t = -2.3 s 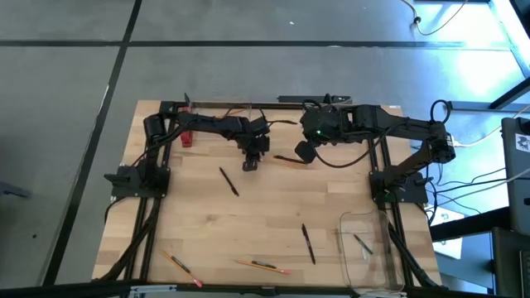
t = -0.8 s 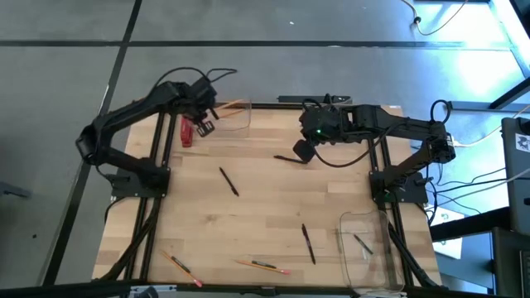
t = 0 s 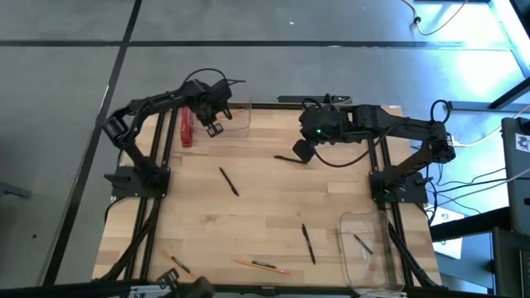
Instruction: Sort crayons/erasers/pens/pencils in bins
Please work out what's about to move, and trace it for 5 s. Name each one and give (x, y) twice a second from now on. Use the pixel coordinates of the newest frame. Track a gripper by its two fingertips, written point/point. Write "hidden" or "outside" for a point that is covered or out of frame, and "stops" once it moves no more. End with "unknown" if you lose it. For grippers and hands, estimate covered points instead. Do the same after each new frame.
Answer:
robot's left gripper: (208, 121)/(208, 122) (208, 125)/(209, 126) (208, 122)/(210, 127) (213, 123)/(216, 128) (216, 149)/(218, 154) (217, 160)/(219, 166) stops
robot's right gripper: (301, 132)/(301, 131) (301, 132)/(301, 131) (301, 132)/(301, 131) (300, 137)/(301, 136) (291, 152)/(291, 151) (288, 160)/(291, 151) (286, 163)/(289, 155) stops

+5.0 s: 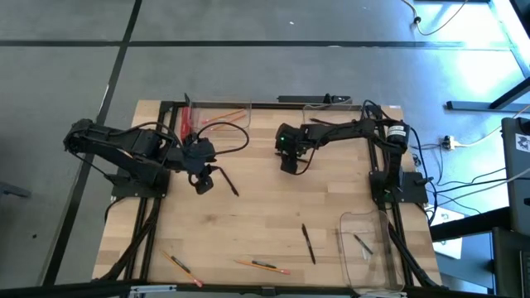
black pen: (291, 158) (291, 158) (291, 158) (289, 143) (300, 130) (319, 121) (330, 118) (330, 122) (329, 126) stops
robot's right gripper: (285, 161)/(287, 154) (285, 159)/(285, 158) (283, 157)/(284, 156) (279, 143)/(279, 142) (293, 125)/(293, 123) (318, 109)/(319, 107) (325, 120)/(326, 118) (321, 127)/(322, 126) (322, 130)/(324, 125) (322, 132)/(325, 126) (307, 159)/(309, 153)

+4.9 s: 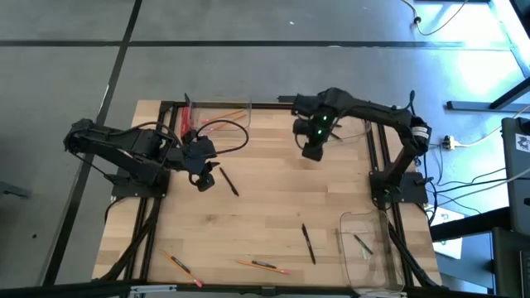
robot's left gripper: (217, 157)/(219, 163) (217, 157)/(219, 163) (216, 156)/(218, 162) (214, 168)/(217, 173) (230, 181)/(234, 185) (226, 188)/(231, 190) (220, 190)/(225, 192) (219, 193)/(223, 197) (214, 198)/(217, 203) stops
robot's right gripper: (309, 156)/(311, 150) (313, 156)/(315, 149) (311, 145)/(313, 139) (311, 168)/(314, 160) (317, 198)/(318, 189) (316, 208)/(318, 199) (297, 213)/(300, 205) (261, 201)/(263, 193) (245, 194)/(246, 186) (237, 193)/(239, 185) (234, 197)/(235, 189)

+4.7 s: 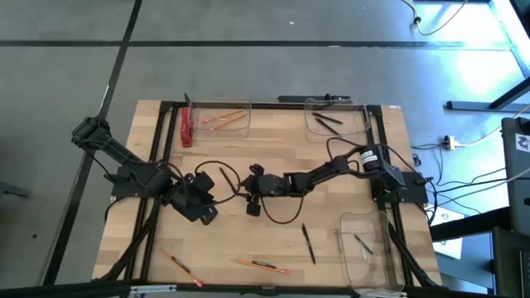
robot's right gripper: (236, 194)/(237, 186) (232, 197)/(234, 189) (237, 193)/(239, 186) (238, 188)/(241, 181) (238, 188)/(241, 181) (236, 188)/(239, 180) (229, 182)/(232, 175) (234, 186)/(237, 179) stops

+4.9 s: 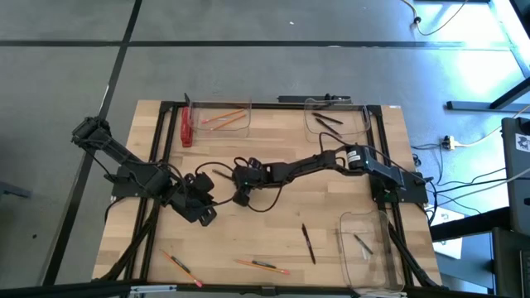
robot's right gripper: (236, 185)/(238, 182) (237, 185)/(238, 184) (237, 184)/(238, 183) (240, 184)/(241, 183) (242, 181)/(243, 181) (243, 178)/(243, 178) (244, 184)/(246, 180) (244, 181)/(247, 173) (241, 179)/(243, 171) (241, 184)/(243, 176) (243, 186)/(246, 179)

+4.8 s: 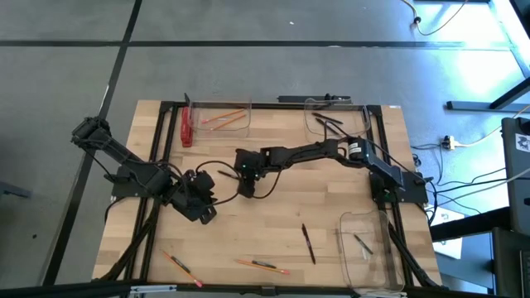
robot's right gripper: (241, 185)/(244, 177) (245, 187)/(247, 180) (246, 184)/(249, 177) (247, 185)/(249, 177) (248, 182)/(248, 181) (250, 185)/(250, 183) (249, 179)/(249, 178) (250, 177)/(250, 176) (249, 177)/(250, 172) stops

